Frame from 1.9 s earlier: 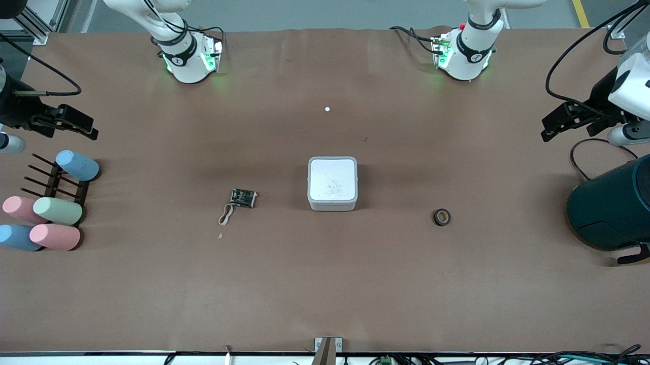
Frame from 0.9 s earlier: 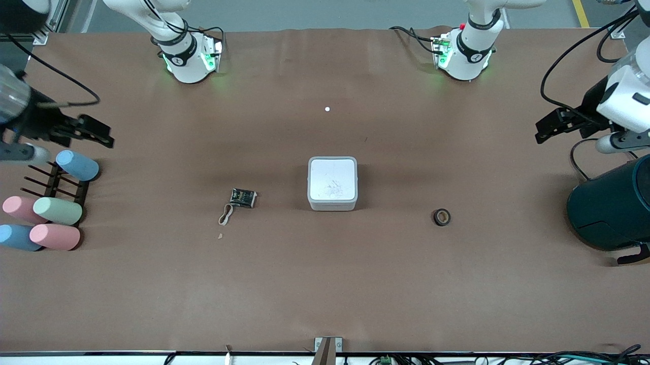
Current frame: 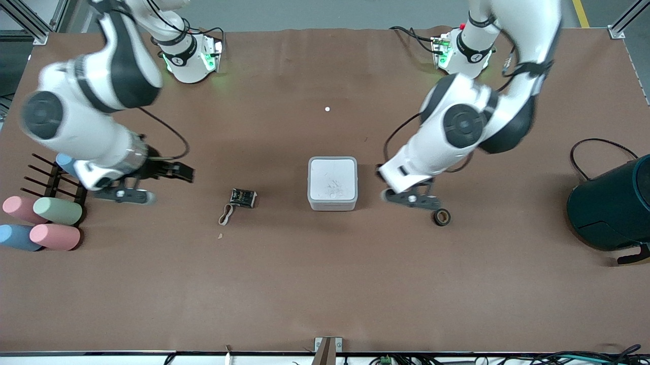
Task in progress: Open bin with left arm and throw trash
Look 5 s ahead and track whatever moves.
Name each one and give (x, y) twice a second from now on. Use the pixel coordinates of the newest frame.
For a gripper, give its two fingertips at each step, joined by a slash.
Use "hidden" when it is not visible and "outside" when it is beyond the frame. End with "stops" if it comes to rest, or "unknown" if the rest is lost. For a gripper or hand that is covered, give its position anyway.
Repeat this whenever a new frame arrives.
white bin lid: (332, 179) (332, 179) (332, 179) (332, 161) (332, 153) stops
small black packet: (243, 198) (243, 198) (243, 198) (243, 198) (243, 198) (243, 198) (243, 198) (241, 199) (275, 182) (309, 167) (320, 166)
robot's left gripper: (388, 185)/(389, 185) (332, 190)/(333, 190) (331, 191)/(332, 191) (394, 197)/(396, 197) (449, 221)/(472, 226) (428, 217)/(455, 221) (427, 212)/(450, 215) (431, 214)/(445, 216) (428, 219)/(442, 222) (414, 213)/(427, 214) (395, 208)/(407, 209)
robot's right gripper: (161, 176)/(192, 180) (213, 182)/(240, 185) (236, 181)/(260, 184) (233, 188)/(258, 190) (229, 192)/(253, 194) (231, 194)/(255, 197) (234, 198)/(256, 201) (239, 203)/(251, 205) (275, 186)/(288, 189) (314, 160)/(327, 163) (318, 164)/(333, 167)

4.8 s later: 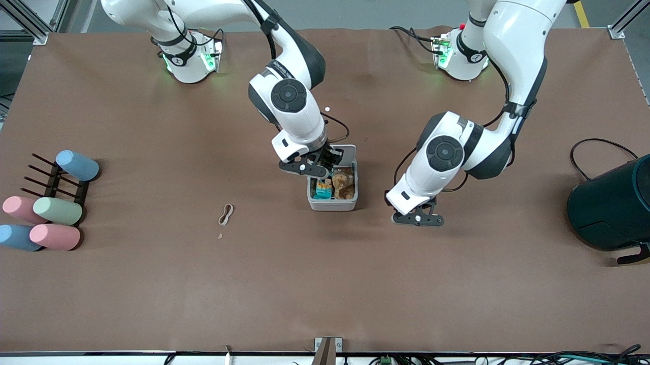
pale rubber band: (226, 214) (226, 214) (226, 214) (226, 214) (226, 214) (226, 214) (226, 214) (226, 215) (248, 219) (305, 191) (324, 175)
robot's left gripper: (395, 207)/(409, 208) (390, 206)/(402, 208) (364, 191)/(376, 191) (348, 179)/(360, 179) (343, 172)/(354, 171) (339, 171)/(366, 167) (386, 189)/(419, 185) (467, 178)/(506, 176) (541, 138)/(587, 138) (555, 138)/(602, 138) (551, 138)/(597, 139)
robot's right gripper: (318, 162)/(331, 165) (314, 165)/(336, 169) (304, 169)/(330, 175) (236, 197)/(262, 205) (222, 206)/(245, 214) (219, 208)/(241, 216) (216, 211)/(236, 218) (225, 216)/(229, 218) (242, 225)/(244, 225) (306, 195)/(308, 196) (329, 168)/(330, 169)

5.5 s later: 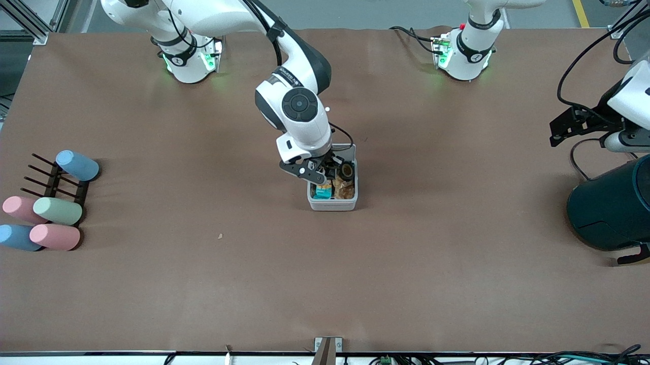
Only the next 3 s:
robot's right gripper: (325, 165)/(327, 166) (318, 162)/(333, 167) (303, 159)/(324, 168) (195, 147)/(221, 158) (87, 125)/(122, 128) (44, 97)/(86, 94) (41, 102)/(84, 99)

